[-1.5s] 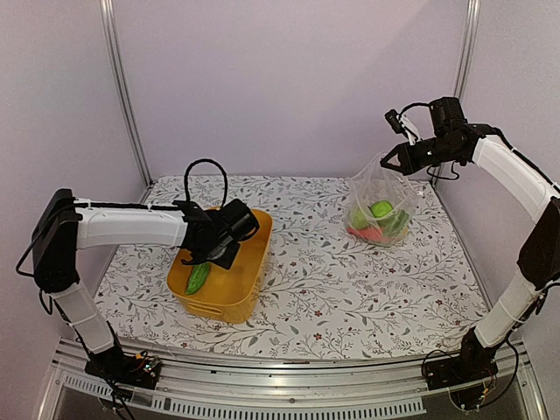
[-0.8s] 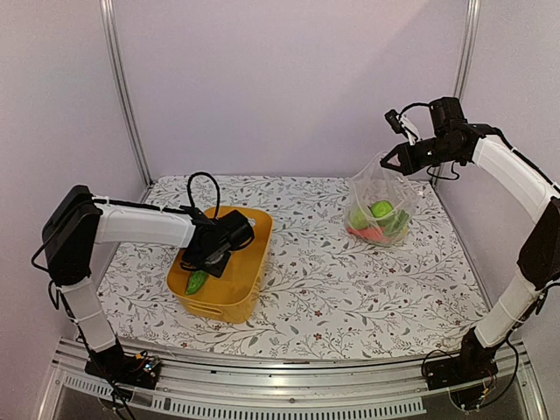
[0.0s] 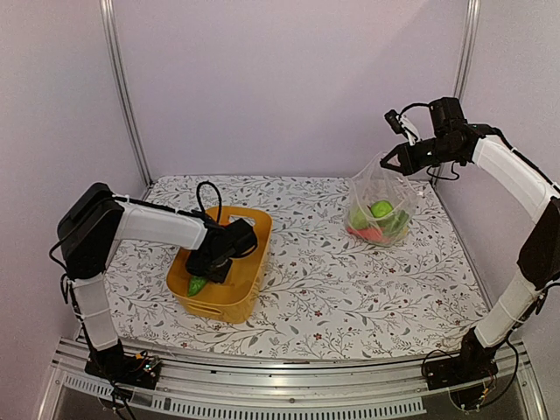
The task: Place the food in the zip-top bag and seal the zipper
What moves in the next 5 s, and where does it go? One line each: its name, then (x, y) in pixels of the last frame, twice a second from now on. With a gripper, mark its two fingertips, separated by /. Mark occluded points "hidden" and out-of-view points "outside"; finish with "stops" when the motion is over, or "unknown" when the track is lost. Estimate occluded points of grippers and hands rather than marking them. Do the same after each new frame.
green bumpy gourd: (198, 277) (229, 231) (260, 184) (305, 156) (362, 162) (362, 190) (361, 218) stops
robot's left gripper: (199, 267)/(210, 273) (203, 238)/(216, 242) (235, 183)/(248, 185) (309, 141)/(320, 145) (364, 150)/(374, 155) (367, 162)/(397, 175) (337, 123)/(373, 136) (287, 168)/(320, 180) (228, 200)/(257, 204) (212, 220)/(240, 221) (206, 230)/(234, 232)

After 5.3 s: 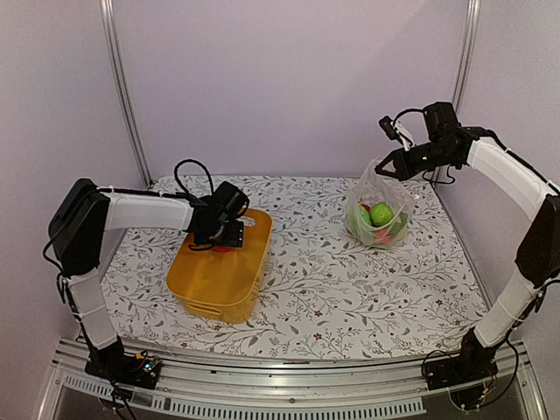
green bumpy gourd: (361, 219) (361, 219) (361, 219) (360, 219) (354, 220) (346, 223) (341, 232) (338, 237) hidden hidden hidden
red apple: (221, 238) (221, 238) (221, 238) hidden (262, 195) (313, 186) (343, 193) (361, 204) (356, 222) (356, 228) hidden
clear zip-top bag with toy food: (379, 207) (379, 207) (379, 208) (378, 209) (370, 211) (363, 214) (360, 217) (359, 220) (359, 220) (357, 222) (354, 227)
robot's left gripper: (208, 236)/(236, 237) (211, 238)/(237, 240) (213, 238)/(236, 240) (214, 228)/(238, 230) (248, 198)/(274, 202) (318, 180)/(343, 192) (352, 198)/(377, 212) (347, 197)/(376, 214) (342, 192)/(375, 225) (357, 224)/(368, 254) (354, 231)/(360, 246)
robot's right gripper: (378, 171)/(378, 171) (377, 171)/(377, 171) (377, 172)/(377, 172) (374, 173)/(375, 173) (363, 179)/(363, 179) (354, 183)/(354, 183) (353, 182)/(354, 182) (355, 180)/(355, 179) (355, 179)/(355, 179) (353, 183)/(353, 182) (349, 190)/(349, 189)

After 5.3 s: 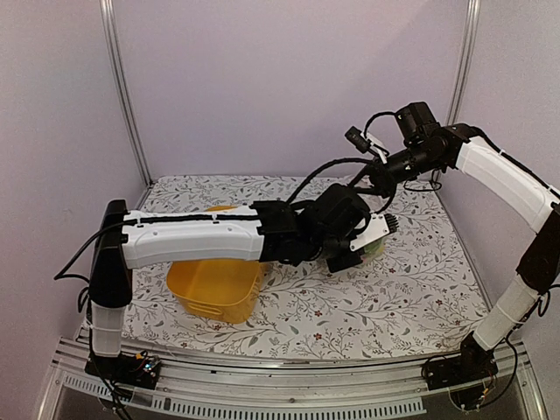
green bumpy gourd: hidden hidden (316, 252) (317, 250) (319, 251) (320, 251) (320, 251) (321, 252) (326, 257) (331, 261) (334, 266)
red apple: hidden hidden (339, 237) (340, 232) (341, 234) (342, 234) (342, 233) (343, 233) (347, 236) (351, 239) (354, 241)
clear zip-top bag with toy food: (354, 227) (352, 224) (346, 241) (346, 237) (347, 238) (347, 236) (347, 236) (348, 236) (349, 239) (351, 241) (352, 245)
robot's left gripper: (356, 238)/(359, 247) (356, 236)/(356, 236) (345, 205)/(345, 205) (343, 203)/(343, 203) (346, 206)/(346, 206) (347, 205)/(347, 205) (346, 204)/(346, 204) (345, 202)/(345, 202) (346, 168)/(366, 196) (383, 168)/(396, 194) (391, 188)/(397, 205)
robot's right gripper: (348, 190)/(349, 190) (354, 177)/(356, 172) (396, 188)/(395, 180) (402, 209)/(398, 194) (381, 207)/(380, 198) (380, 201)/(380, 196) (382, 198)/(382, 194) (383, 196)/(383, 196) (387, 195)/(387, 194) (391, 197)/(391, 196) (392, 205)/(392, 204)

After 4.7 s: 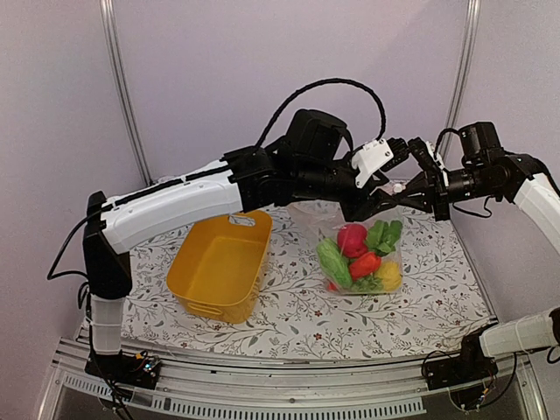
green bumpy gourd: (333, 263) (334, 267) (333, 267) (334, 267) (335, 266) (339, 265) (342, 265) (343, 264) (343, 263) (344, 261) (346, 256)
clear zip-top bag with toy food: (352, 242) (352, 246) (352, 247) (352, 247) (351, 246) (351, 242) (353, 239) (353, 238) (353, 236) (355, 235) (356, 230)
robot's left gripper: (387, 184)/(396, 204) (394, 188)/(399, 204) (397, 191)/(401, 203) (396, 194)/(398, 199) (391, 196)/(392, 198) (353, 201)/(354, 203) (316, 212)/(317, 214) (298, 219)/(299, 221) (288, 222)/(289, 224) (270, 213)/(282, 229) (297, 220)/(303, 231)
robot's right gripper: (392, 200)/(392, 199) (391, 206)/(391, 206) (391, 208)/(391, 207) (391, 208)/(390, 208) (390, 206)/(390, 206) (396, 195)/(396, 195) (397, 190)/(397, 190) (396, 190)/(396, 190) (397, 190)/(397, 190) (398, 187)/(398, 187) (397, 185)/(397, 185)

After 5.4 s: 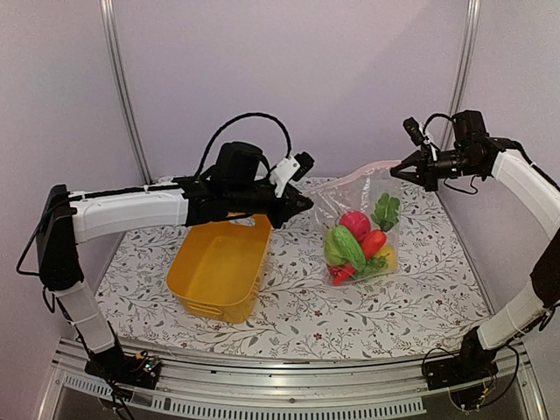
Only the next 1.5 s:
green bumpy gourd: (347, 248) (326, 220) (326, 240) (326, 241)
red apple: (354, 226) (340, 204) (352, 256) (353, 256)
clear zip-top bag with toy food: (357, 223) (347, 207) (352, 246) (352, 247)
robot's left gripper: (310, 203)/(311, 204) (306, 198)/(307, 199) (298, 271)/(303, 294) (206, 164)/(238, 187)
robot's right gripper: (392, 173)/(392, 172) (391, 183)/(391, 183) (407, 261)/(407, 241) (405, 184)/(415, 168)

